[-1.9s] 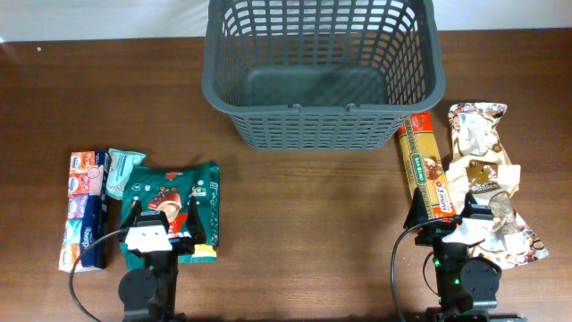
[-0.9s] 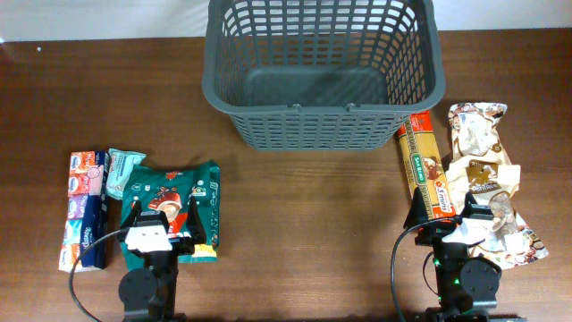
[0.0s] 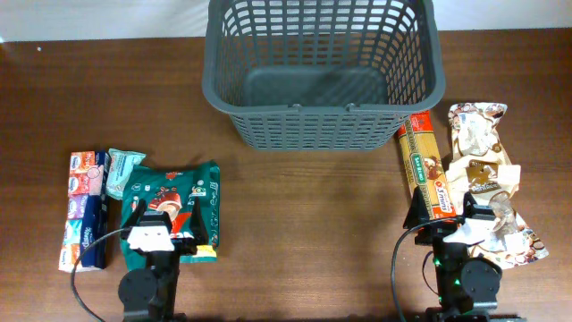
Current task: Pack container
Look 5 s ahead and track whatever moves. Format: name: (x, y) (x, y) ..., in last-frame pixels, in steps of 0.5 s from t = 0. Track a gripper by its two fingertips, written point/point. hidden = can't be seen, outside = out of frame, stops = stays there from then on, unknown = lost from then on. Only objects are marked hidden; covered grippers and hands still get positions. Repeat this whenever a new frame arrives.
robot's left gripper: (147, 202)/(195, 199) (156, 184)/(207, 193) (154, 167)/(210, 188) (132, 172)/(198, 199) (120, 140)/(180, 150) (107, 141)/(169, 150) (109, 143)/(171, 152) (109, 143)/(171, 152) (142, 193)/(194, 194) (165, 225)/(213, 228) (164, 192)/(211, 189)
robot's right gripper: (420, 189)/(465, 194) (417, 194)/(466, 184) (429, 255)/(482, 230) (455, 260)/(521, 238) (510, 162)/outside (570, 155)/outside (509, 153)/(544, 178) (520, 145)/(566, 162) (540, 149)/outside (541, 144)/outside (536, 143)/outside

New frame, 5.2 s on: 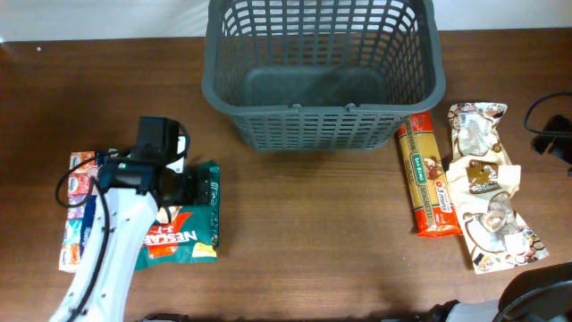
green Nescafe coffee bag: (170, 216) (170, 216) (170, 216) (170, 216) (170, 216) (171, 218) (171, 218) (174, 208) (175, 161) (120, 96) (161, 25)
robot's left gripper: (157, 193)/(204, 190) (196, 198)/(241, 203) (176, 205)/(220, 198) (186, 199)/(229, 192) (187, 209)/(229, 208) (185, 217)/(226, 216) (193, 215)/(206, 215) (196, 215)/(197, 215) (175, 167)/(175, 167) (132, 135)/(132, 135) outside

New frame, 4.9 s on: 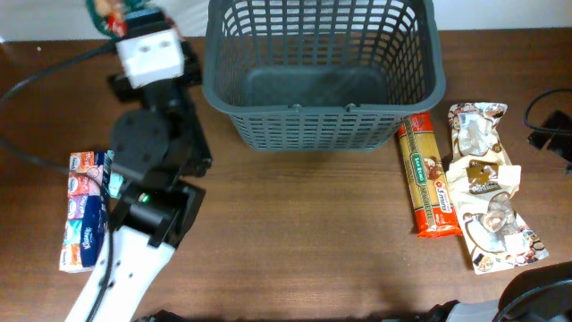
green Nescafe coffee bag: (128, 16) (294, 62) (309, 80) (274, 71) stops
robot's left gripper: (129, 9)/(129, 9) (294, 51)/(294, 51) (291, 76)/(292, 77) (244, 33)/(284, 74) (94, 0)/(161, 3) (89, 171)/(142, 171) (59, 179)/(107, 172) (45, 178)/(92, 177) (49, 191)/(93, 188) (62, 200)/(103, 195) (85, 205)/(102, 202)

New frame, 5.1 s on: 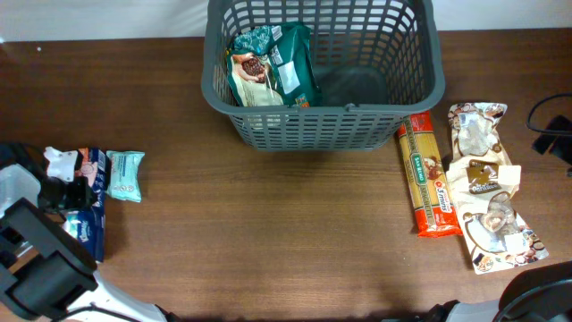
long Kleenex tissue multipack: (84, 206) hidden hidden (314, 51) (340, 102) stops
small light teal wipes packet: (124, 175) hidden hidden hidden hidden (124, 175) (124, 175) (124, 176) (118, 171) (104, 131) hidden
robot's left gripper: (87, 202)/(95, 200) (25, 43)/(35, 45) outside (298, 23)/(306, 52) outside (72, 84)/(118, 78) (110, 141)/(150, 144) (110, 153)/(149, 158) (129, 163)/(137, 162) (100, 59)/(109, 60) outside
robot's right gripper: (536, 144)/outside (537, 145)/outside (534, 148)/outside (531, 153)/outside (531, 153)/outside (530, 151)/outside (529, 151)/outside (529, 152)/outside stops

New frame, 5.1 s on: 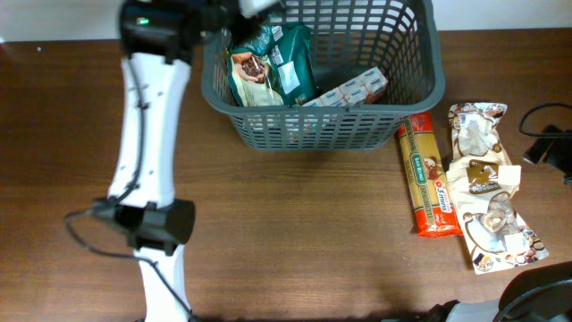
small light teal wipes packet: hidden (285, 72) (295, 86) (302, 89) stops
robot's left gripper: outside/(288, 6) (299, 57)/(306, 82) outside/(275, 3) (24, 39)/(96, 42) outside/(17, 70) outside/(15, 63) outside/(18, 61) outside/(18, 60) outside/(21, 60) outside/(31, 57) outside/(38, 62)
robot's right gripper: (527, 155)/(570, 184) (526, 156)/(570, 184) (541, 135)/outside (464, 118)/(509, 115) (477, 139)/(525, 141) (497, 210)/(541, 233) (495, 195)/(537, 208) (491, 164)/(531, 167) (451, 150)/(486, 141) (450, 152)/(485, 144) (472, 147)/(498, 143)

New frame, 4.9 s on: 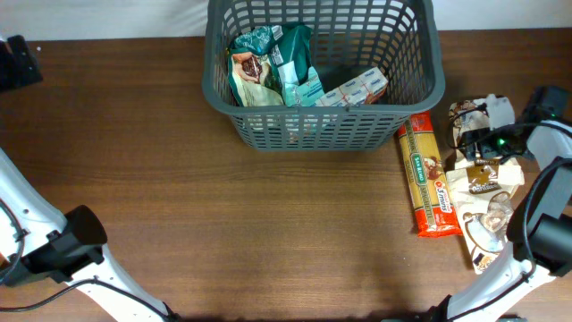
cream and brown snack pouch: (484, 143) (490, 138) (492, 131) (507, 102) (496, 74) (443, 86) (418, 91) stops
robot's left gripper: outside/(37, 61) outside/(40, 64) outside/(39, 64) outside/(39, 64) outside/(44, 60) outside/(55, 47) outside/(54, 46) (6, 65)/(62, 52) (5, 64)/(62, 52) (3, 61)/(60, 50) (2, 59)/(59, 48)
robot's right gripper: (460, 147)/(496, 140) (487, 145)/(488, 144) (485, 137)/(485, 137) (500, 102)/(500, 102) (507, 17)/(507, 17) outside outside (546, 68)/outside (493, 148)/(539, 163) (468, 184)/(508, 190) (479, 185)/(517, 180)

